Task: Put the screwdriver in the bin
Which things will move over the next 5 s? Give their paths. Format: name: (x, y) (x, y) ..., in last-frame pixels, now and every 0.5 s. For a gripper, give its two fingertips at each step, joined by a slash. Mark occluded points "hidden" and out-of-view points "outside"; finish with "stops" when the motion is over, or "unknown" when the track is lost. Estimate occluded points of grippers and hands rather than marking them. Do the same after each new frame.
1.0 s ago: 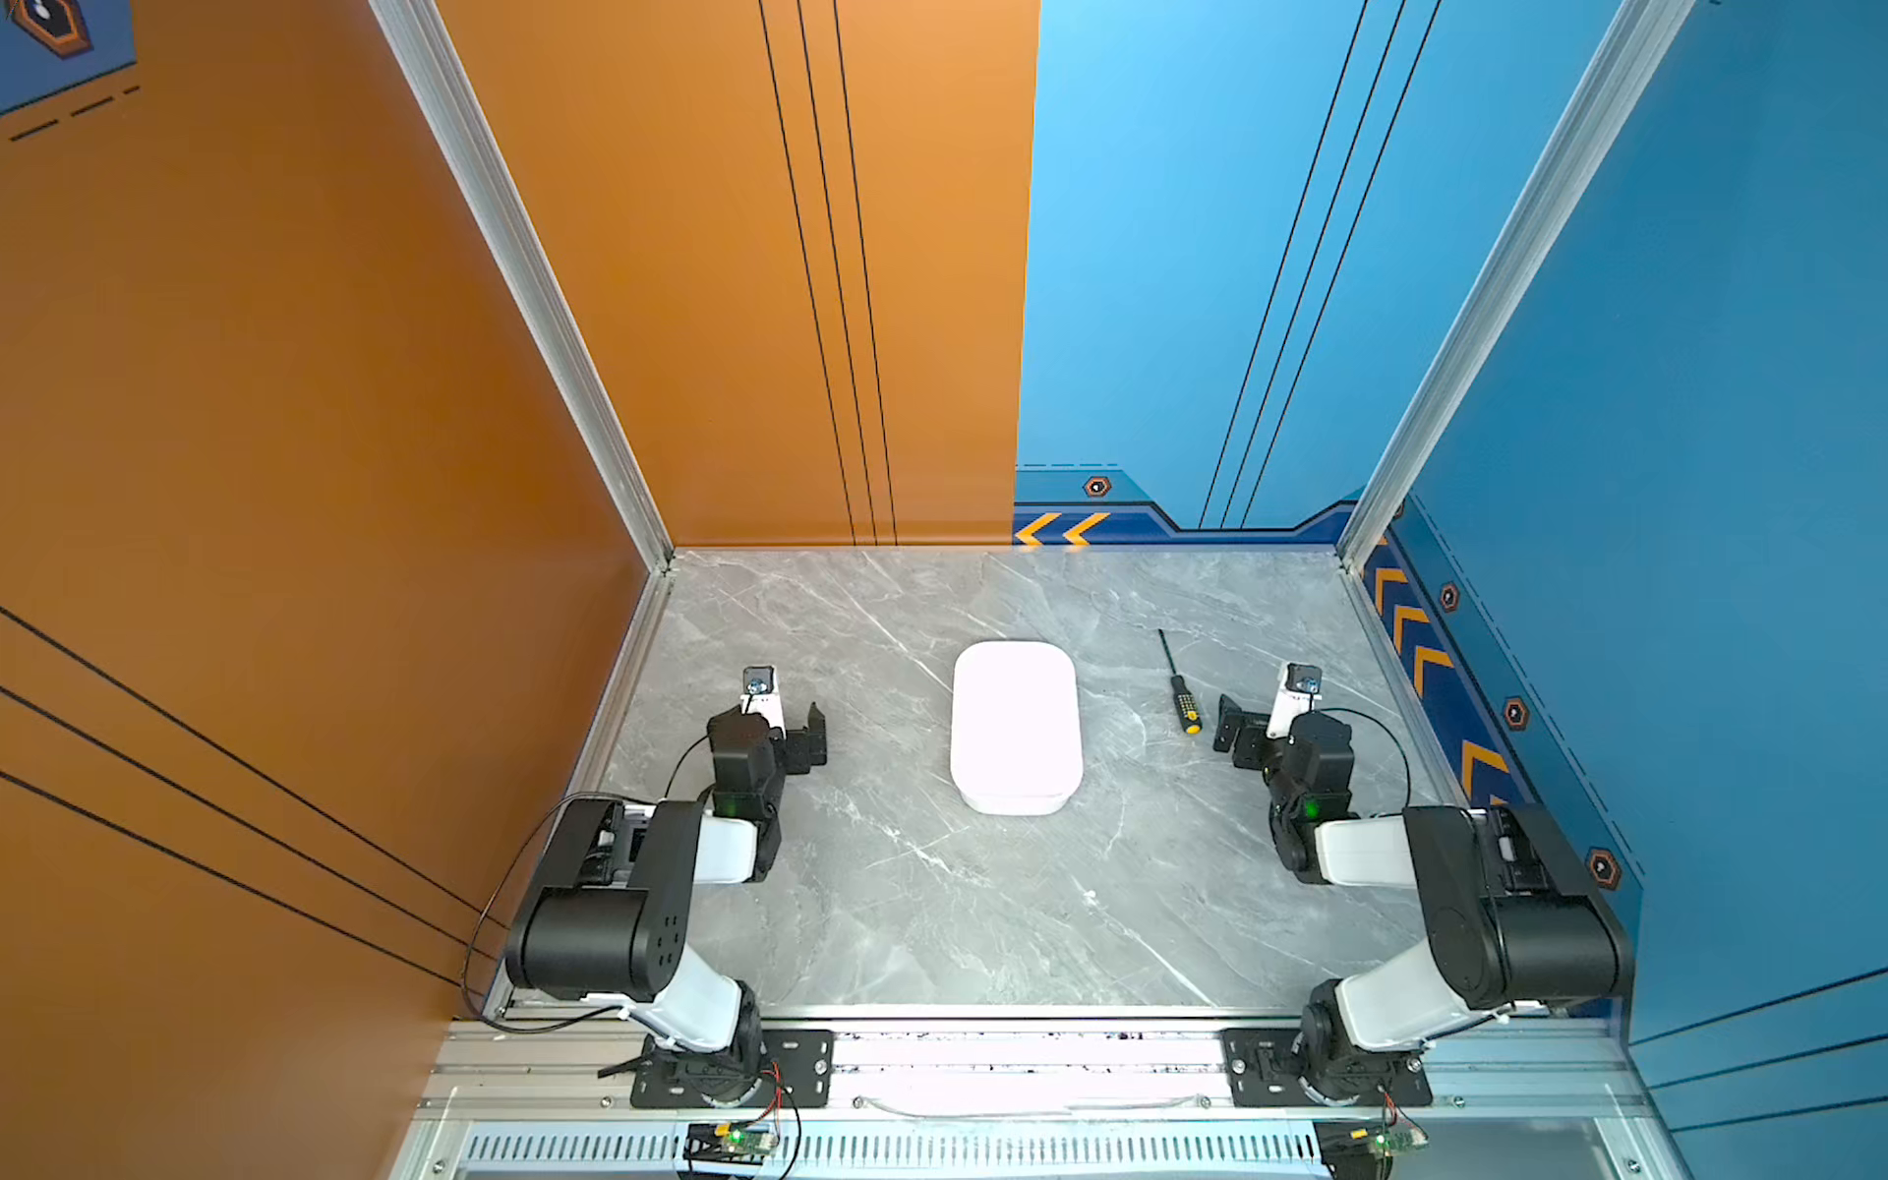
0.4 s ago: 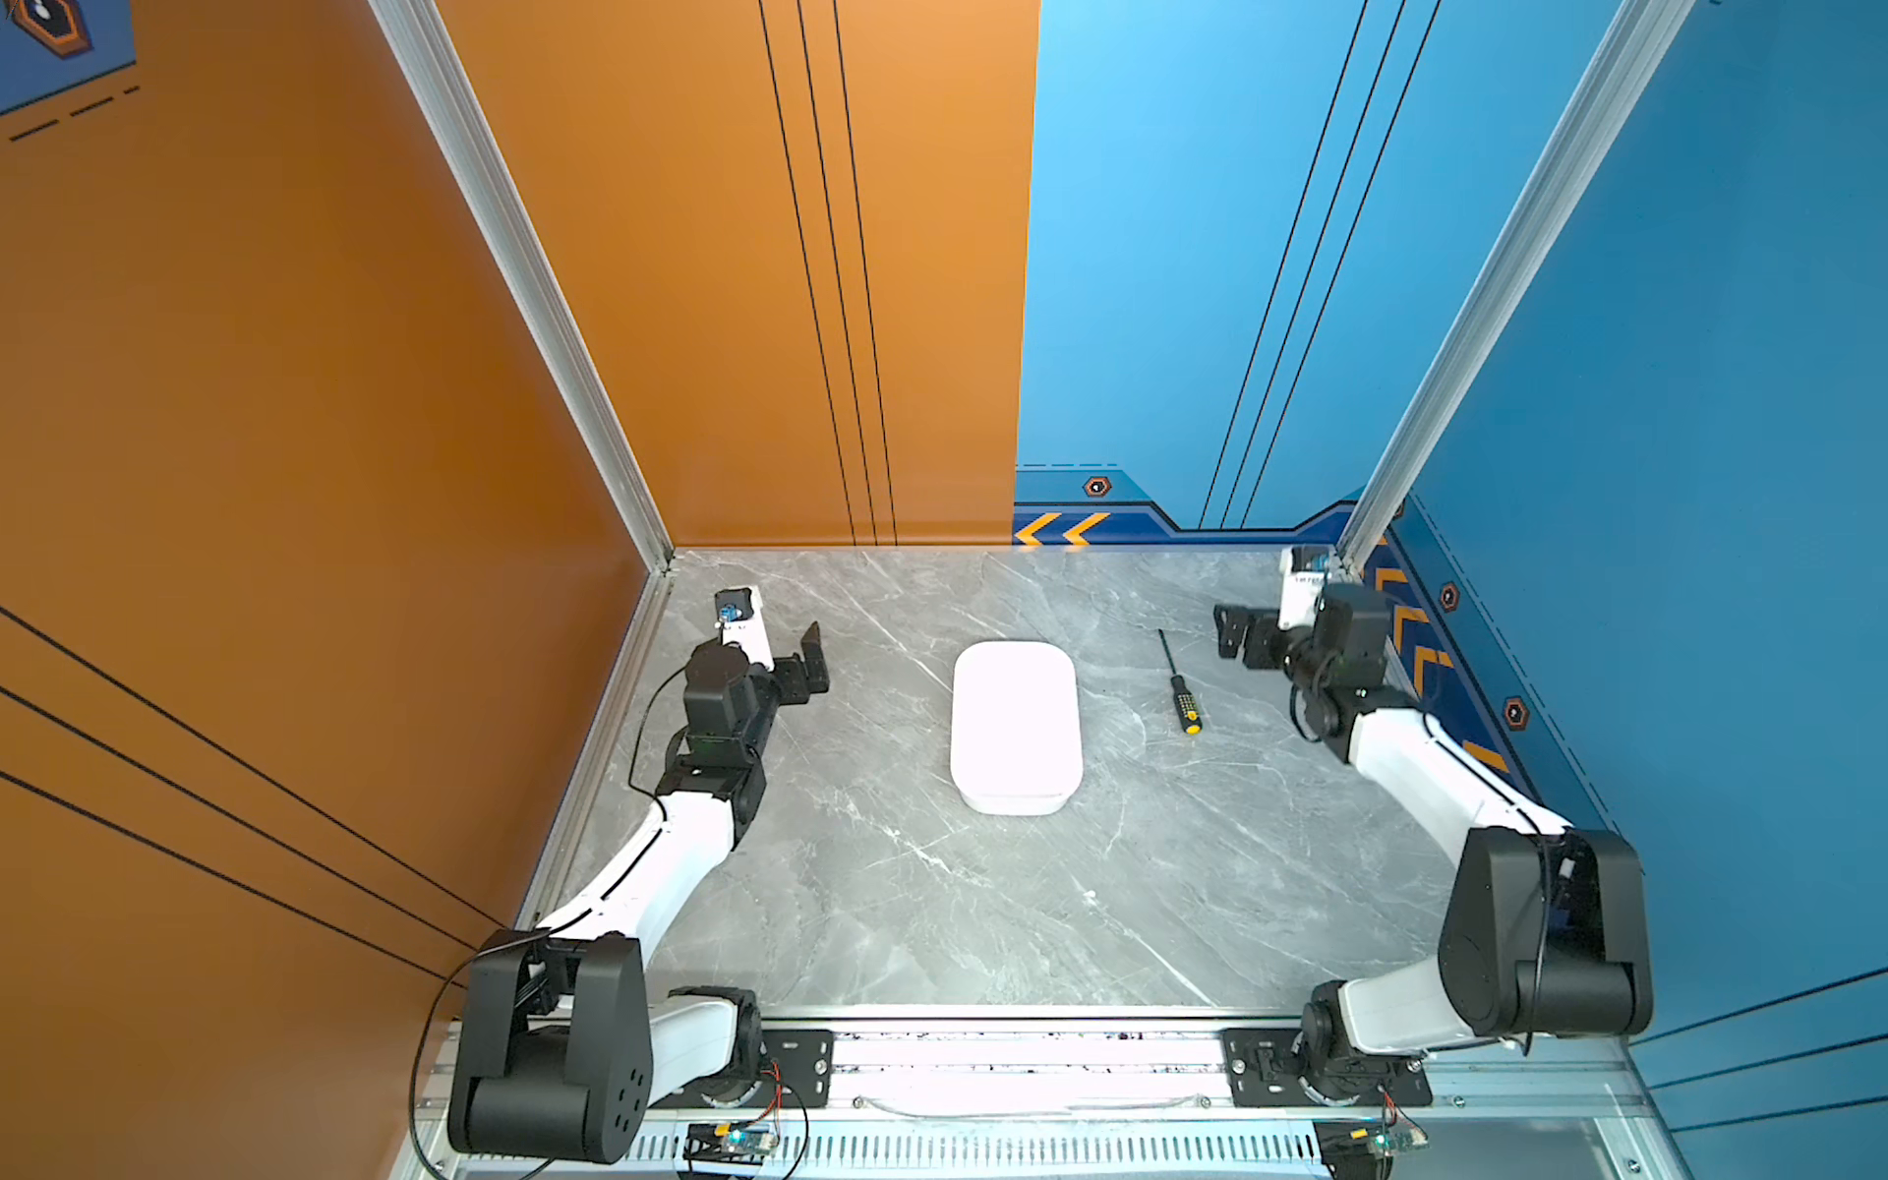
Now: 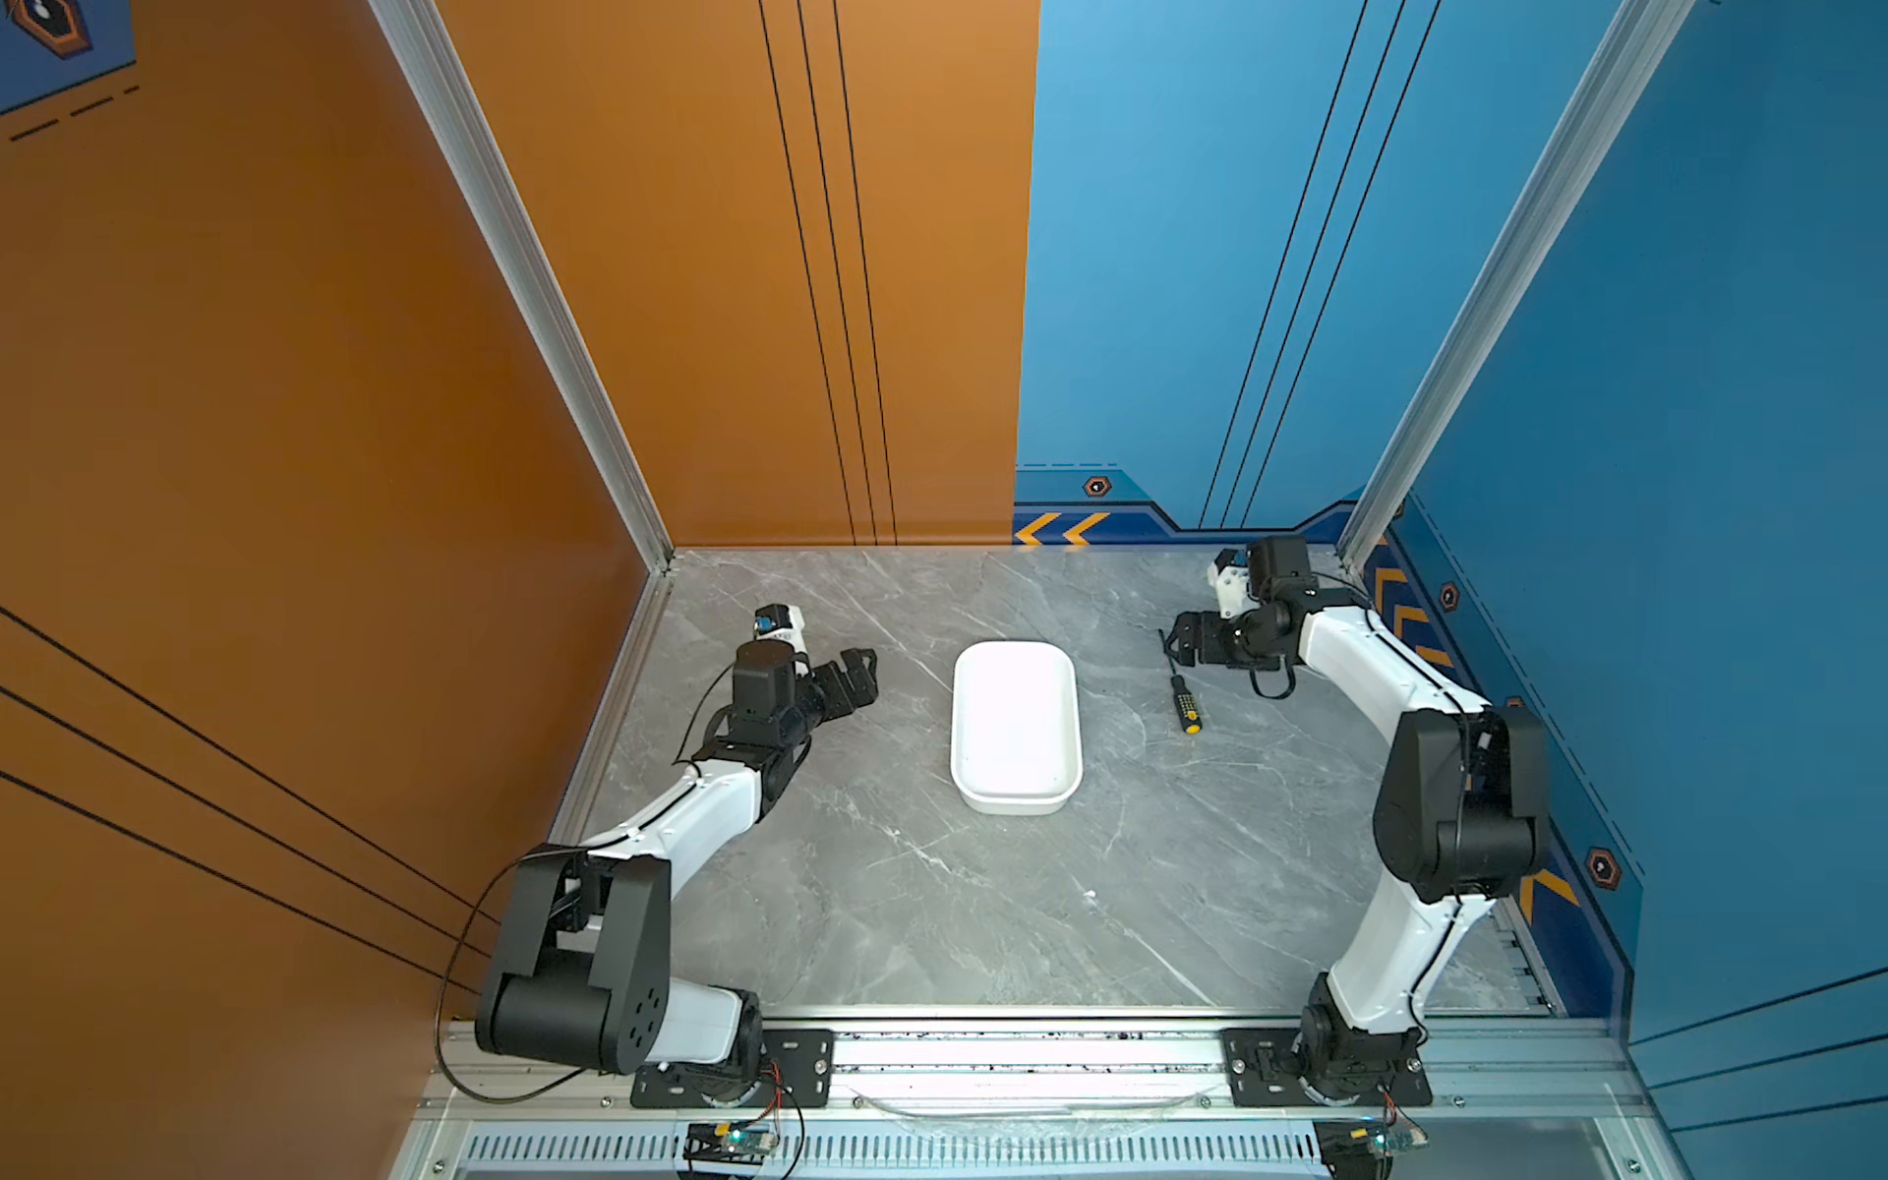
black and yellow screwdriver: (1180, 687) (1180, 687) (1180, 687) (1180, 687) (1174, 687) (1163, 675) (1112, 647) (1030, 689) (1017, 715) (1014, 731) (1012, 737)
left gripper: (873, 652)/(847, 652) (894, 670)/(867, 662) (910, 683)/(883, 669) (917, 692)/(890, 677) (946, 720)/(922, 702) (952, 721)/(924, 700) (944, 713)/(911, 693) (933, 709)/(899, 691) stops
right gripper: (1162, 646)/(1186, 634) (1154, 693)/(1183, 689) (1159, 712)/(1193, 712) (1162, 714)/(1197, 714) (1168, 716)/(1189, 713) (1160, 706)/(1182, 703) (1108, 685)/(1132, 682) (1024, 727)/(1050, 724) (1009, 751)/(1034, 749) stops

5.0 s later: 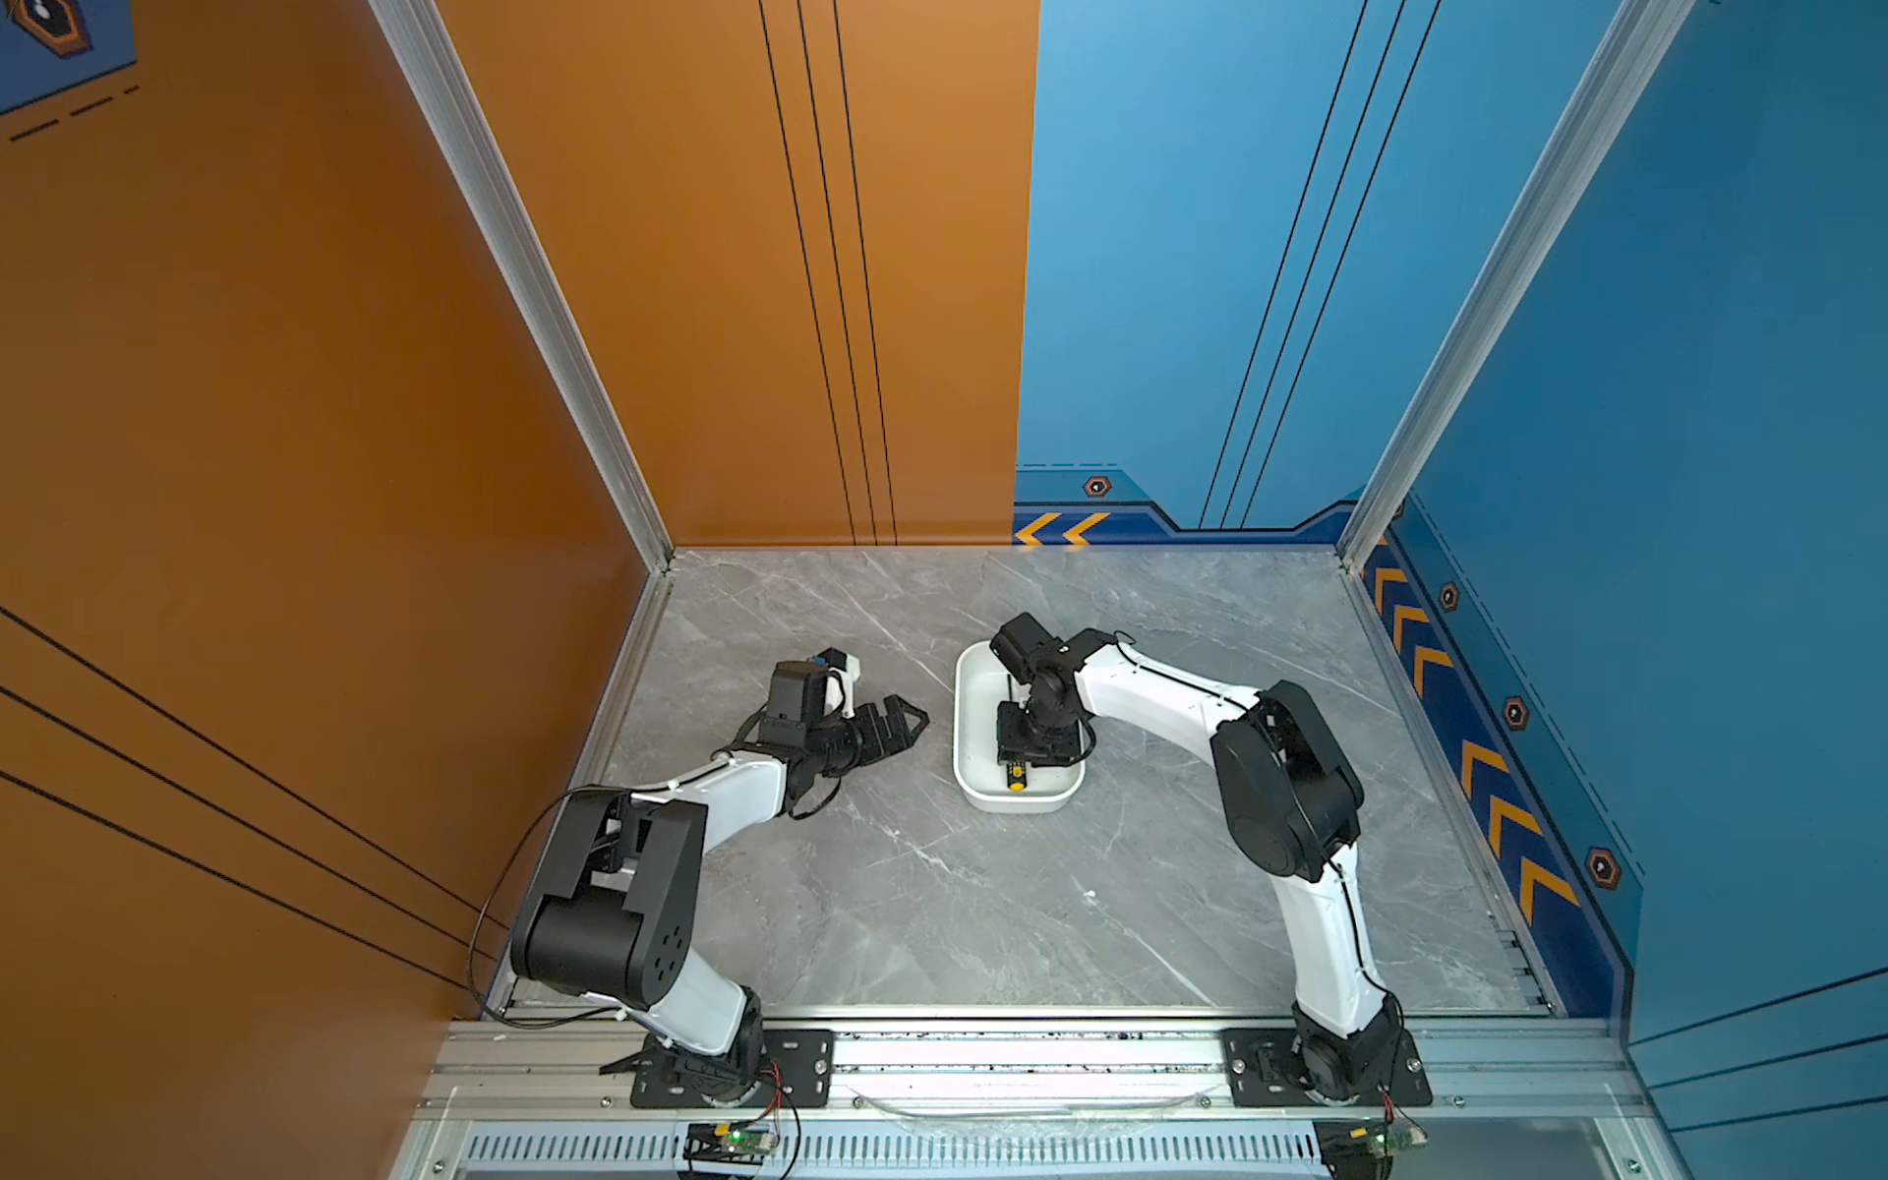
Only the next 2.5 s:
left gripper: (929, 717)/(897, 696) (926, 714)/(897, 693) (814, 661)/(802, 670) (802, 695)/(794, 706) (804, 706)/(798, 719) (816, 702)/(810, 717)
right gripper: (1000, 761)/(1033, 761) (994, 717)/(1024, 714) (1239, 678)/(1248, 690) (1222, 697)/(1231, 711) stops

